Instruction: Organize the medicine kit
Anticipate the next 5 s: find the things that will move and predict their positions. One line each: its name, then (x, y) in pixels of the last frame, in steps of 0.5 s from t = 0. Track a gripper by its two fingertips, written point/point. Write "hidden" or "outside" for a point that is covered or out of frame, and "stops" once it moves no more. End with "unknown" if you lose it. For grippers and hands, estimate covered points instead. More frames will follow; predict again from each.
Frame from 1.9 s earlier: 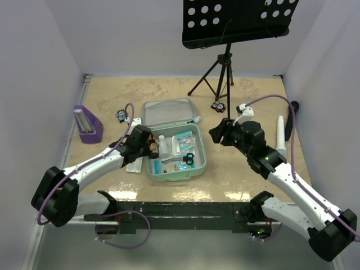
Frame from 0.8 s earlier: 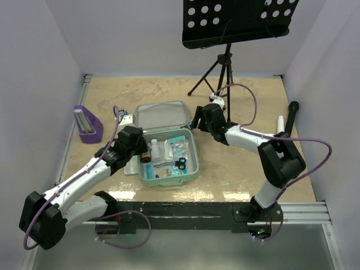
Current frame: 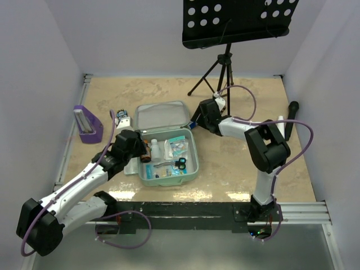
white and blue tube: (195, 123) (197, 125) (202, 127) (191, 138) (175, 148) (169, 150) (167, 151) stops
robot's left gripper: (135, 147)/(145, 145) (135, 146)/(145, 144) (135, 146)/(145, 144) (135, 145)/(144, 142) (132, 147)/(141, 143) (130, 150)/(138, 146) (129, 151)/(138, 147) (129, 152)/(138, 148) (129, 150)/(141, 145) (132, 136)/(143, 130) (135, 130)/(145, 124)
robot's right gripper: (193, 118)/(204, 123) (194, 120)/(200, 123) (205, 124)/(209, 126) (192, 123)/(196, 123) (171, 145)/(175, 143) (166, 149)/(170, 146) (161, 146)/(165, 144) (157, 144)/(168, 140) (177, 136)/(188, 133) (193, 150)/(201, 148) (194, 153)/(200, 152)

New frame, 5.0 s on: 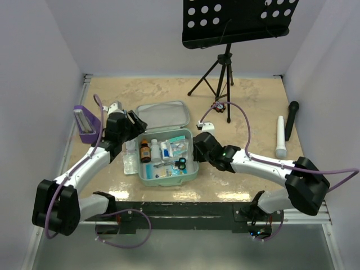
mint green medicine case: (166, 145) (169, 145) (171, 145) (171, 145) (168, 148) (166, 147) (165, 141) (164, 139) stops
white and blue tube: (165, 151) (168, 152) (170, 152) (170, 152) (170, 155) (171, 154) (173, 149) (174, 148) stops
brown medicine bottle: (145, 152) (148, 152) (150, 153) (151, 153) (150, 159) (152, 160) (156, 159) (160, 159) (162, 160) stops
robot's left gripper: (135, 130)/(146, 124) (135, 128)/(144, 121) (142, 130)/(149, 125) (146, 124)/(147, 123) (140, 130)/(141, 129) (139, 133)/(140, 132) (140, 136)/(141, 136) (141, 139)/(142, 139) stops
robot's right gripper: (194, 153)/(200, 152) (197, 152)/(201, 152) (202, 150)/(204, 150) (199, 150)/(208, 149) (200, 152)/(205, 151) (201, 145)/(202, 145) (202, 134)/(203, 134) (199, 128)/(205, 127) (205, 124)/(214, 126) (209, 139)/(218, 141) (211, 142)/(213, 143)

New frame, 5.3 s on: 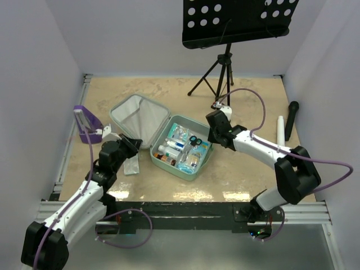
white and blue tube: (175, 145) (178, 143) (180, 142) (182, 141) (183, 141) (182, 142) (182, 143) (181, 143) (181, 139) (181, 134) (181, 134)
brown medicine bottle: (165, 159) (169, 157) (171, 156) (173, 156) (174, 156) (174, 157) (174, 158) (174, 158) (176, 154) (177, 149) (177, 149)
robot's left gripper: (140, 141)/(141, 140) (138, 145)/(147, 141) (129, 142)/(141, 135) (130, 139)/(136, 134) (133, 135)/(133, 135) (132, 140)/(132, 140) (129, 143)/(129, 143) (129, 143)/(129, 143) (131, 143)/(131, 143) (131, 145)/(133, 143) (123, 144)/(131, 139)
robot's right gripper: (212, 137)/(214, 137) (214, 131)/(216, 131) (216, 129)/(218, 129) (217, 128)/(219, 128) (218, 128)/(220, 128) (211, 122)/(221, 122) (212, 138)/(222, 140) (212, 140)/(213, 140) (212, 130)/(213, 130) (209, 120)/(217, 121) (197, 122)/(205, 121)

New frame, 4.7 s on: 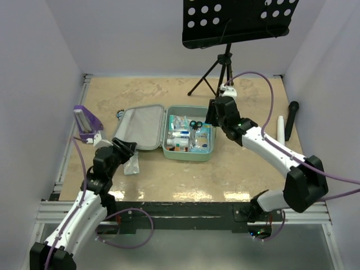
white gauze packet: (131, 165) (131, 165) (131, 165) hidden hidden (151, 166) (180, 149) (216, 141) (223, 147) (223, 148) hidden
robot's left gripper: (129, 148)/(135, 143) (120, 141)/(128, 135) (111, 139)/(119, 133) (103, 147)/(111, 140) (102, 150)/(110, 143) (104, 150)/(112, 143) (112, 145)/(119, 139) (126, 147)/(133, 141) (122, 148)/(129, 141) (124, 149)/(132, 142) (130, 162)/(136, 158)
robot's right gripper: (207, 116)/(216, 116) (184, 128)/(191, 127) (145, 166)/(152, 160) (127, 170)/(136, 162) (129, 168)/(135, 162) (147, 169)/(147, 169) (175, 155)/(175, 155) (226, 139)/(226, 139) (223, 144)/(225, 145) (217, 134)/(224, 136) (198, 138)/(204, 138)

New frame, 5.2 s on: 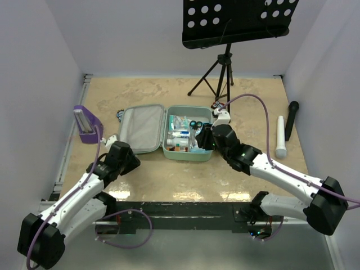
small clear sachet bag: hidden hidden hidden hidden hidden hidden (140, 150) (152, 153) (176, 164) (199, 176) (196, 175)
robot's left gripper: (130, 166)/(139, 161) (129, 162)/(139, 156) (127, 161)/(138, 156) (125, 155)/(135, 149) (126, 156)/(136, 150) (131, 150)/(134, 149) (131, 154)/(131, 154) (141, 152)/(141, 152) (168, 165)/(168, 165) (193, 168)/(197, 170) (167, 152)/(181, 154)
robot's right gripper: (196, 136)/(203, 136) (198, 134)/(204, 134) (198, 134)/(204, 133) (198, 135)/(204, 134) (198, 137)/(204, 136) (199, 137)/(205, 136) (200, 136)/(206, 135) (199, 133)/(206, 132) (199, 129)/(205, 128) (201, 128)/(208, 127) (197, 130)/(204, 129)

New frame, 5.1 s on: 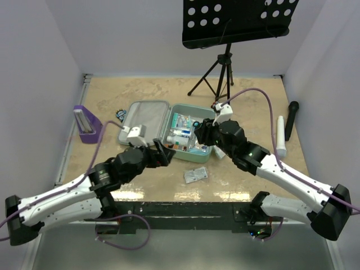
mint green medicine case: (168, 130) (168, 130) (168, 130) (168, 130) (168, 130) (168, 129) (166, 125) (169, 123) (169, 125) (168, 130) (167, 136)
white and blue tube: (182, 133) (182, 133) (182, 133) (182, 133) (182, 133) (182, 133) (182, 133) (182, 133) (181, 136) (180, 143) (179, 149)
brown medicine bottle: (176, 147) (176, 147) (176, 147) (176, 147) (176, 147) (176, 147) (176, 147) (176, 147) (174, 151) (172, 157) (170, 164)
small clear sachet bag: (196, 175) (196, 175) (196, 175) (196, 175) (196, 175) (196, 175) (196, 175) (196, 175) (195, 176) (192, 182) (189, 190)
robot's left gripper: (157, 151)/(173, 150) (127, 153)/(144, 144) (135, 159)/(145, 149) (137, 153)/(144, 141) (139, 142)/(142, 133) (142, 137)/(144, 134) (140, 133)/(141, 132) (148, 131)/(149, 131) (148, 135)/(149, 135) (144, 142)/(145, 142) (143, 148)/(145, 148)
robot's right gripper: (195, 131)/(203, 129) (186, 139)/(195, 137) (183, 139)/(193, 136) (182, 141)/(192, 137) (182, 143)/(192, 139) (184, 145)/(193, 141) (184, 145)/(193, 141) (182, 152)/(190, 148) (180, 157)/(188, 154) (175, 168)/(182, 164) (172, 176)/(180, 171)

